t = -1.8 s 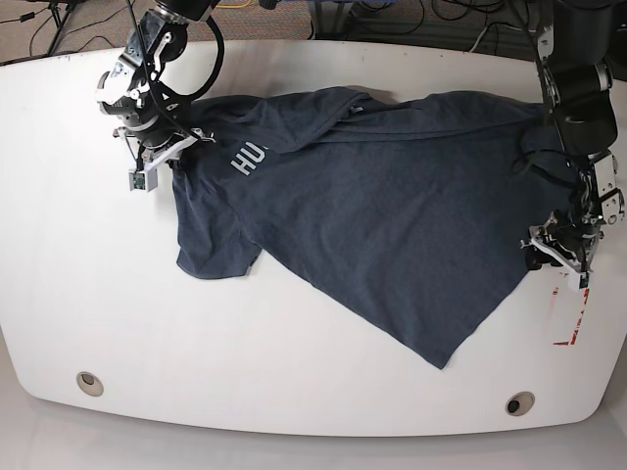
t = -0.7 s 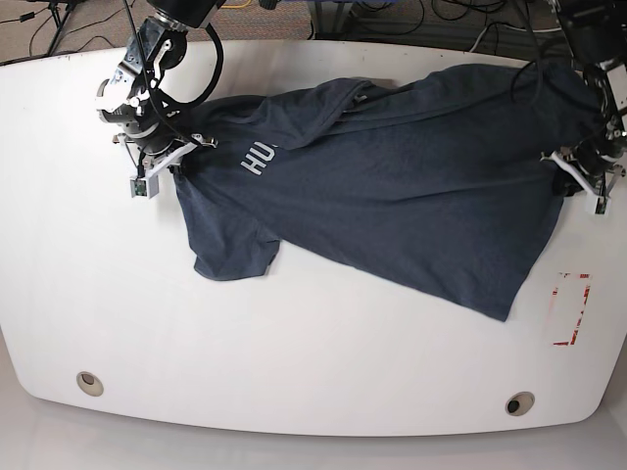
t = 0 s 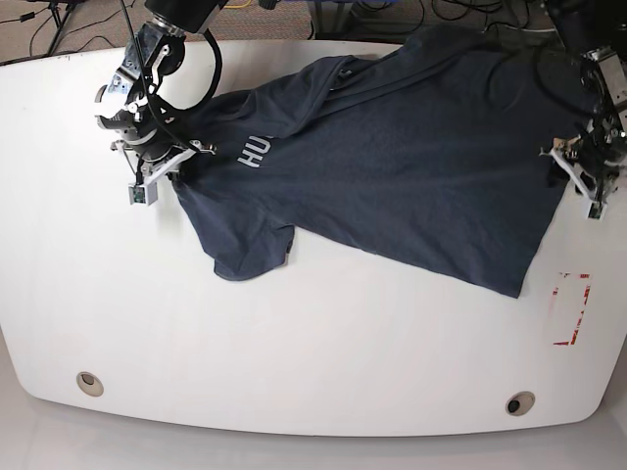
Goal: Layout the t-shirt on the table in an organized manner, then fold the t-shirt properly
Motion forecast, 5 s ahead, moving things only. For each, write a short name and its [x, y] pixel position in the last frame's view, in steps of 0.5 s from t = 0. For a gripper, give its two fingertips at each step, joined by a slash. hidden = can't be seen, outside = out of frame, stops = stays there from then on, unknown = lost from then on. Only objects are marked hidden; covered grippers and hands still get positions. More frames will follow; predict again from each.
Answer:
navy blue t-shirt: [400, 157] [400, 157] [399, 156] [399, 156] [397, 155] [397, 155] [396, 155] [402, 163] [393, 234] [377, 332] [362, 426]
robot's left gripper: [578, 196]/[555, 191] [567, 253]/[543, 251] [552, 265]/[528, 265] [536, 277]/[514, 279] [503, 285]/[480, 285] [479, 284]/[478, 284] [486, 282]/[484, 282] [507, 276]/[506, 276] [531, 344]/[529, 343] [605, 456]/[602, 456] outside
robot's right gripper: [183, 179]/[180, 179] [183, 181]/[181, 181] [183, 181]/[180, 180] [182, 181]/[180, 181] [182, 186]/[180, 186] [182, 186]/[180, 186] [179, 190]/[177, 189] [174, 222]/[172, 222] [153, 292]/[151, 293] [116, 432]/[113, 434] outside

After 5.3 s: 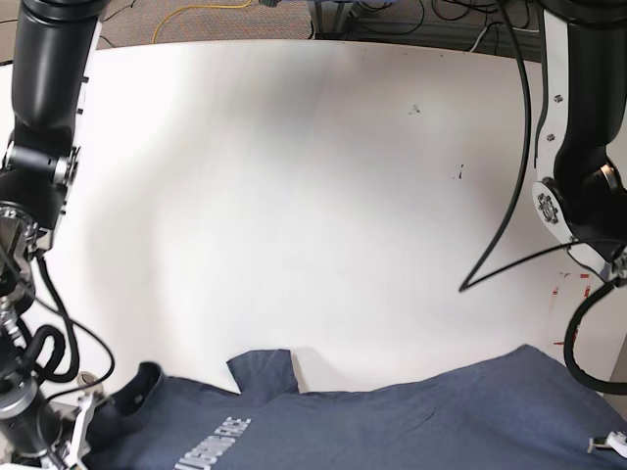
navy blue t-shirt: [362, 441] [338, 355] [343, 284] [350, 257] [350, 255] [353, 240] [351, 236] [350, 230] stops
robot's left gripper: outside [574, 380]/[572, 380] [543, 256]/[541, 255] [548, 224]/[546, 223] [546, 225]/[544, 224] [542, 189]/[540, 188] [536, 188]/[535, 187] [548, 179]/[526, 169] [559, 215]/[532, 198] [576, 211]/[549, 196] [562, 171]/[536, 159]
robot's right gripper: outside [110, 336]/[107, 338] [140, 228]/[138, 230] [151, 188]/[148, 189] [152, 190]/[149, 191] [167, 160]/[165, 161] [168, 144]/[166, 145] [194, 113]/[155, 135] [190, 130]/[155, 150] [202, 143]/[168, 160] [191, 125]/[163, 136]

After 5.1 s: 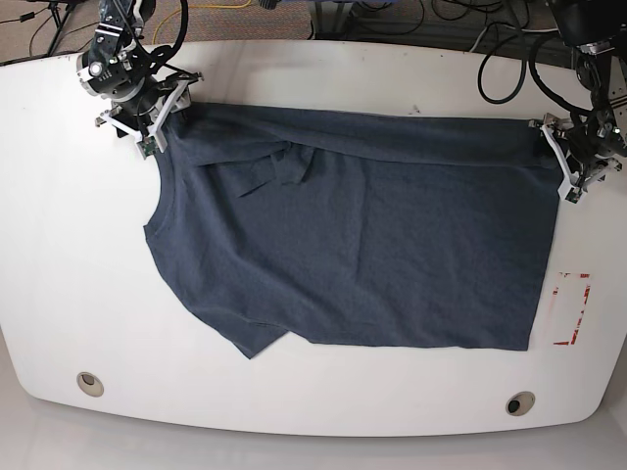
navy blue t-shirt: [350, 228] [349, 227] [342, 209] [339, 195] stops
robot's left gripper: [563, 171]/[538, 159] [560, 164]/[535, 152] [549, 143]/[524, 127] [550, 132]/[525, 115] [559, 153]/[533, 134] [564, 172]/[537, 153] stops
robot's right gripper: [188, 122]/[160, 133] [177, 125]/[168, 129] [164, 98]/[155, 102] [168, 86]/[140, 101] [169, 116]/[139, 131] [203, 159]/[174, 173] [244, 146]/[218, 161] [243, 157]/[217, 171] [252, 152]/[227, 165] [236, 155]/[224, 162] [228, 158]/[227, 159]

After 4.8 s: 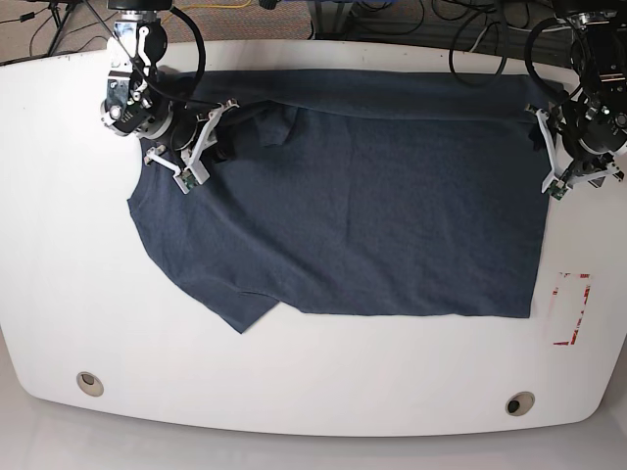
robot's left gripper: [564, 174]/[537, 155] [563, 174]/[537, 155] [563, 174]/[536, 155] [563, 174]/[536, 155] [563, 174]/[536, 155] [547, 169]/[521, 151] [542, 156]/[515, 138] [537, 134]/[511, 117] [537, 142]/[512, 126] [538, 143]/[513, 126] [549, 160]/[523, 140]
robot's right gripper: [230, 158]/[225, 160] [227, 167]/[226, 167] [224, 190]/[224, 190] [223, 215]/[222, 215] [235, 207]/[200, 228] [185, 161]/[153, 175] [178, 110]/[149, 122] [151, 99]/[124, 109] [129, 100]/[103, 111] [111, 129]/[83, 143] [123, 193]/[93, 201]

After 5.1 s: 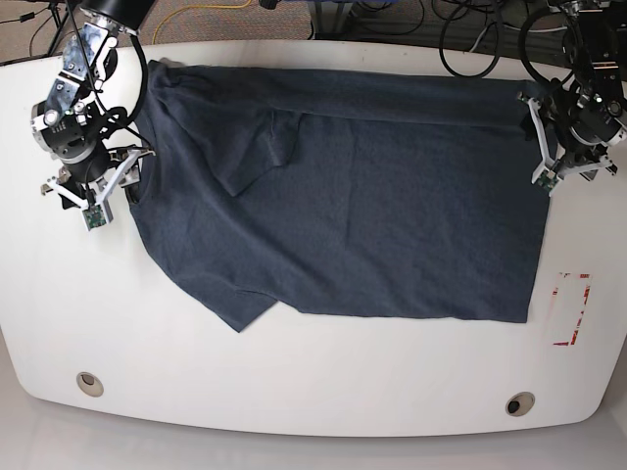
robot's left gripper: [555, 165]/[528, 145] [587, 225]/[557, 213] [601, 283]/[570, 276] [595, 274]/[565, 267] [597, 248]/[568, 242] [589, 254]/[560, 249] [558, 275]/[534, 279] [520, 287]/[498, 291] [510, 293]/[488, 298] [497, 293]/[494, 293] [506, 287]/[505, 287]
robot's right gripper: [128, 202]/[99, 210] [147, 239]/[119, 244] [163, 284]/[138, 285] [180, 275]/[157, 274] [184, 270]/[181, 270] [170, 262]/[168, 262] [158, 259]/[156, 260] [167, 256]/[165, 257] stops

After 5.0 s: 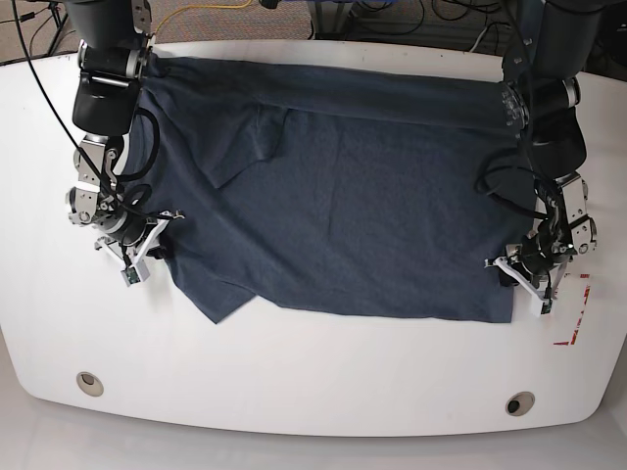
navy blue t-shirt: [333, 190] [333, 187] [332, 181] [330, 170] [330, 158] [331, 147] [331, 141] stops
robot's left gripper: [506, 287]/[505, 287] [514, 292]/[513, 292] [517, 283]/[516, 283] [529, 265]/[527, 265] [532, 243]/[530, 242] [534, 209]/[533, 208] [544, 192]/[525, 183] [557, 222]/[529, 209] [557, 229]/[529, 217] [555, 223]/[528, 212] [550, 213]/[524, 203]
robot's right gripper: [168, 255]/[166, 255] [161, 259]/[159, 260] [148, 275]/[146, 276] [137, 253]/[135, 255] [128, 220]/[126, 222] [134, 182]/[131, 183] [143, 161]/[122, 170] [161, 199]/[122, 213] [188, 237]/[151, 246] [209, 234]/[175, 241] [200, 230]/[199, 231]

